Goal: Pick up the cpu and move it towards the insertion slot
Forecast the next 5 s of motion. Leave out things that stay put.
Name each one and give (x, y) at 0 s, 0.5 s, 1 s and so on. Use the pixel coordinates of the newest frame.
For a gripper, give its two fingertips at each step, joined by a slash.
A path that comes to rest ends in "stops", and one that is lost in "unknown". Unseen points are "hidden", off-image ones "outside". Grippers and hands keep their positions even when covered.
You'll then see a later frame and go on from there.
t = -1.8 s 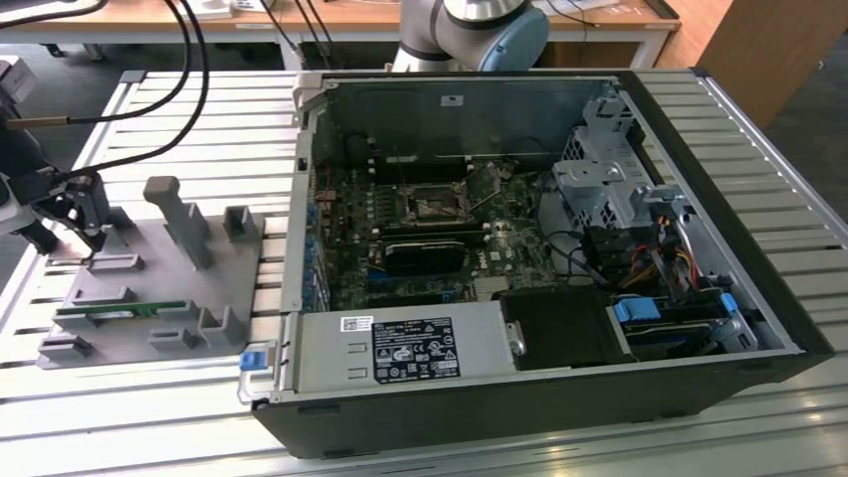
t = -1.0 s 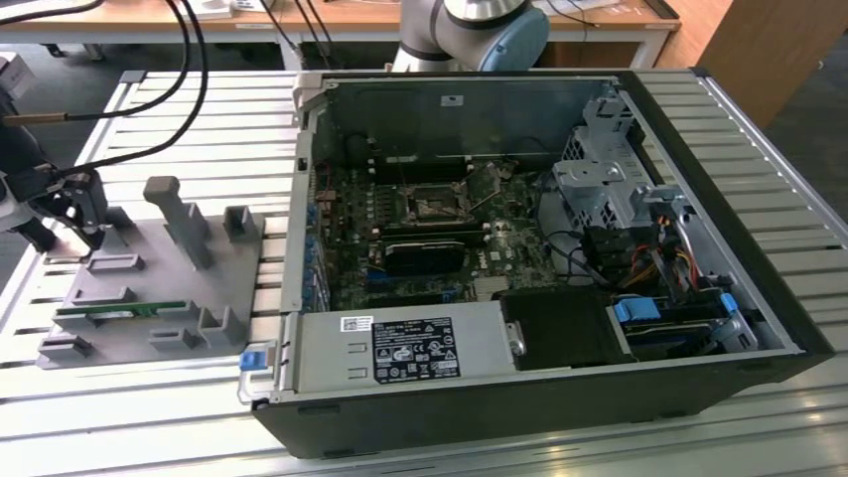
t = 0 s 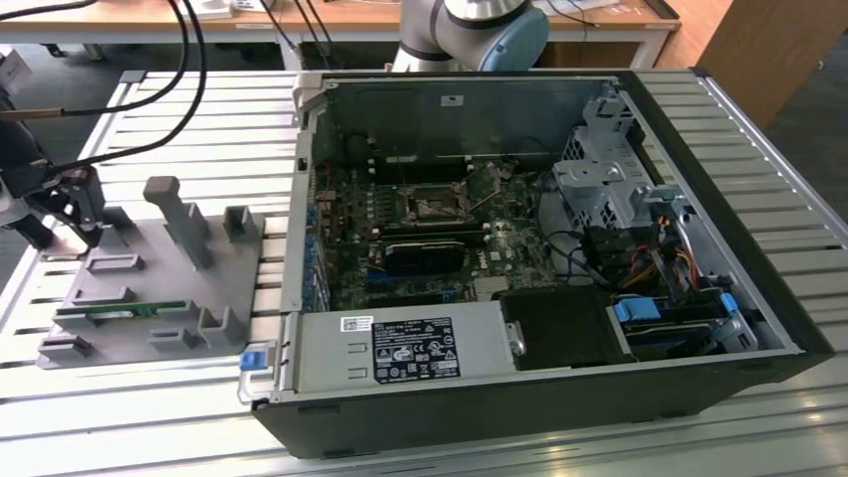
square CPU chip: (65, 241) (63, 240) (62, 238) (60, 238) (59, 236) (57, 235) (56, 233) (55, 232) (53, 231) stops
gripper: (97, 238)/(55, 240) (96, 237)/(54, 238) (95, 235)/(52, 237) (94, 234)/(51, 235) (92, 232)/(49, 234) (91, 231)/(48, 232) (89, 229)/(46, 230) (88, 227)/(45, 229) stops

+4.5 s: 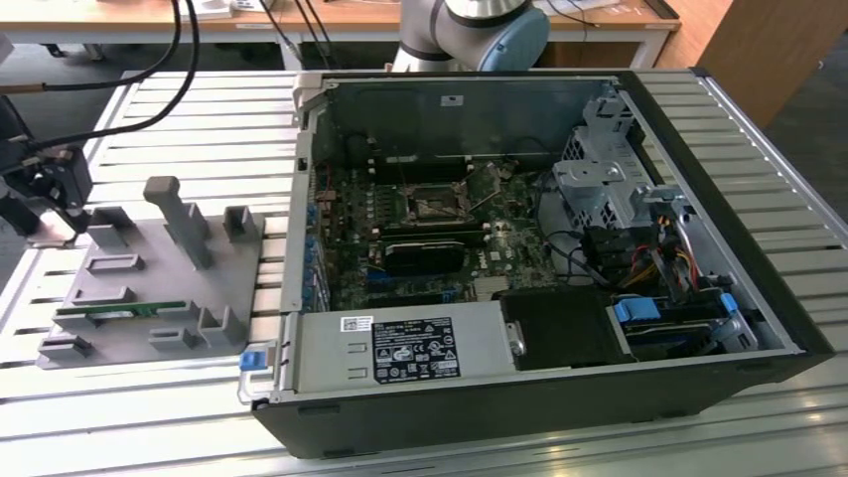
square CPU chip: (52, 229) (50, 227) (48, 226) (46, 224) (44, 223) (42, 221) (40, 218) (37, 216) (36, 215) stops
gripper: (86, 224)/(42, 226) (84, 223)/(40, 224) (82, 221)/(38, 222) (81, 219)/(36, 220) (79, 217)/(34, 219) (78, 216)/(33, 217) (76, 214)/(31, 215) (74, 212)/(29, 213) (73, 210)/(27, 211) stops

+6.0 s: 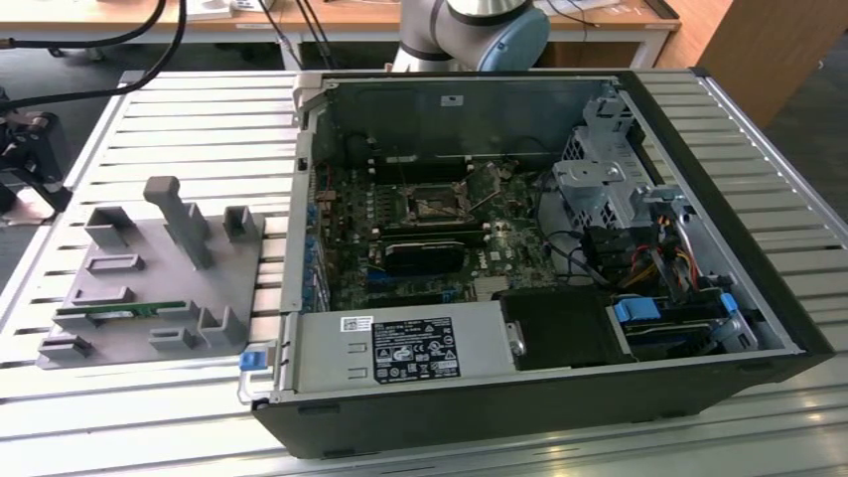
square CPU chip: (28, 207) (26, 205) (24, 204) (22, 201) (21, 199) (19, 198) (18, 196) (16, 195) (14, 193) (11, 191) (8, 187)
gripper: (66, 202)/(19, 203) (64, 200)/(17, 201) (63, 199)/(15, 200) (61, 196)/(13, 198) (59, 195)/(11, 196) (58, 193)/(9, 194) (57, 191)/(8, 193) (55, 190)/(6, 191) (53, 188)/(4, 189) (52, 186)/(2, 187) (48, 182)/outside

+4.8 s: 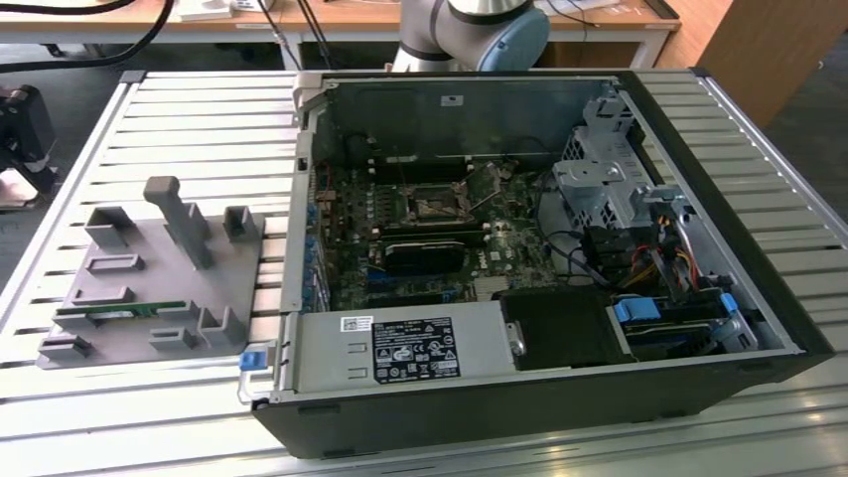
square CPU chip: (9, 189) (5, 183) (2, 176) (1, 170) (1, 163) (0, 156) hidden hidden hidden hidden (3, 122)
gripper: (50, 184)/(0, 185) (45, 178)/outside (40, 171)/outside (34, 163)/outside (28, 155)/outside (21, 146)/outside (13, 135)/outside (3, 123)/outside (5, 118)/outside (19, 117)/outside (36, 116)/outside

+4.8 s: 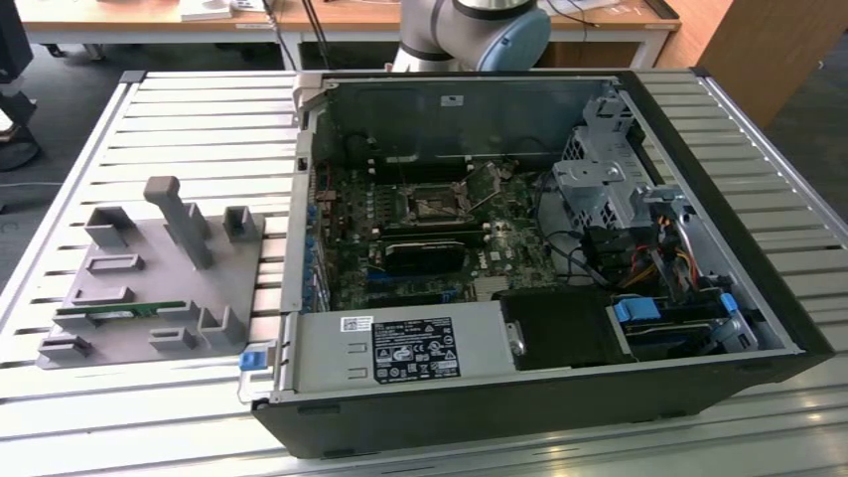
square CPU chip: (0, 122) (7, 121) (17, 120) (31, 120) (44, 120) (56, 119) (68, 118) (77, 117) (87, 116) (103, 114) (118, 113)
gripper: (29, 117)/outside (45, 116)/outside (61, 116)/(4, 116) (75, 116)/(19, 116) (88, 115)/(33, 116) (100, 115)/(45, 115) (112, 115)/(57, 115) (118, 115)/(63, 115) (130, 114)/(76, 114) (144, 112)/(90, 112) (159, 110)/(106, 110)

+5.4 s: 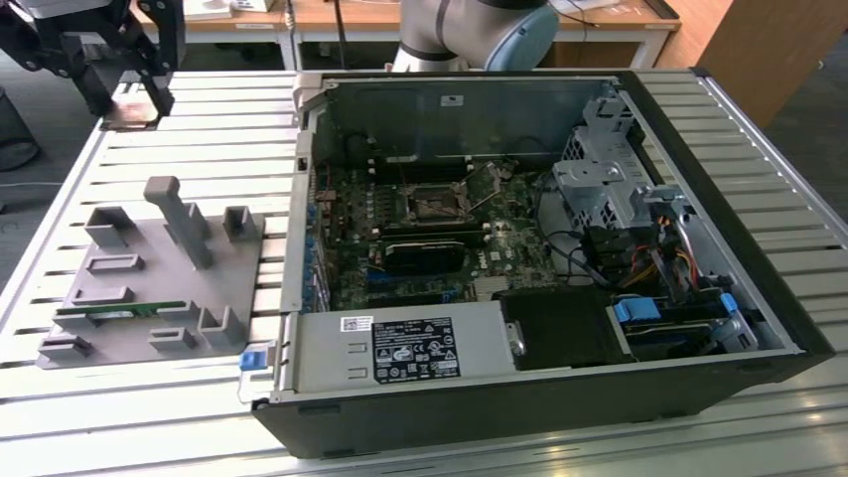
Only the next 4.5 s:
square CPU chip: (131, 111) (144, 110) (156, 108) (168, 106) (182, 104) (191, 103) (203, 101) (214, 100) (224, 99) (231, 98)
gripper: (168, 108)/(115, 108) (180, 106)/(128, 107) (191, 105)/(140, 105) (204, 103)/(153, 103) (216, 101)/(166, 102) (228, 100)/(178, 100) (238, 98)/(188, 99) (249, 97)/(199, 97) (259, 96)/(210, 96) (269, 95)/(220, 95)

